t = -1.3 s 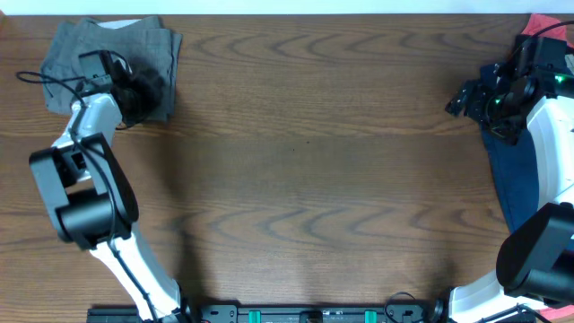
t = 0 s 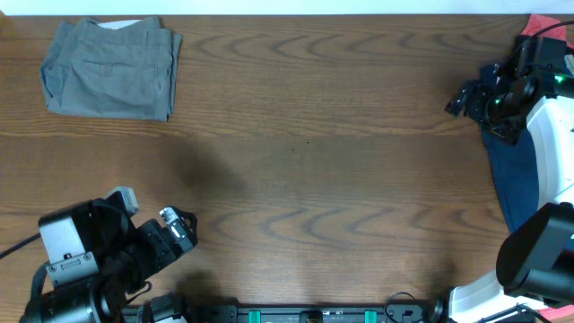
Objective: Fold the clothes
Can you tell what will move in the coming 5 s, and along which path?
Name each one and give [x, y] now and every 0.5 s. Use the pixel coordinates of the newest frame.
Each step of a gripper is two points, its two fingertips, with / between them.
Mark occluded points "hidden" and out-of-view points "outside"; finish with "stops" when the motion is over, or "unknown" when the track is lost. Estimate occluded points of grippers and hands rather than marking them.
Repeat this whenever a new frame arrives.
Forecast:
robot's left gripper: [155, 246]/[194, 219] [171, 231]/[214, 219] [185, 188]/[225, 189] [160, 194]/[201, 188] [153, 184]/[199, 182] [147, 174]/[195, 174] [153, 182]/[199, 181] stops
robot's right gripper: [448, 107]/[486, 128] [448, 107]/[486, 128] [448, 107]/[486, 128] [448, 107]/[486, 128] [448, 107]/[486, 128] [448, 107]/[486, 128] [448, 107]/[486, 128] [448, 107]/[486, 128] [448, 107]/[486, 128] [448, 101]/[488, 122] [451, 95]/[508, 103]

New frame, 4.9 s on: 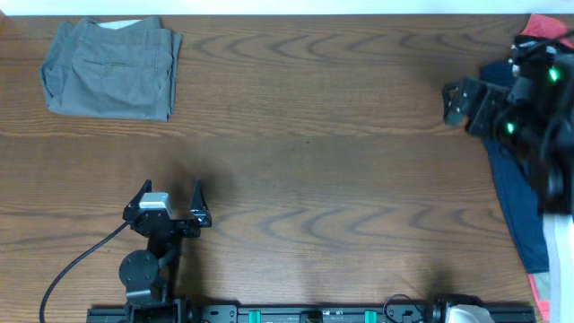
robot's right gripper: [445, 89]/[498, 99] [439, 145]/[494, 145] [413, 173]/[462, 164] [424, 174]/[472, 174] [420, 181]/[472, 176] stops

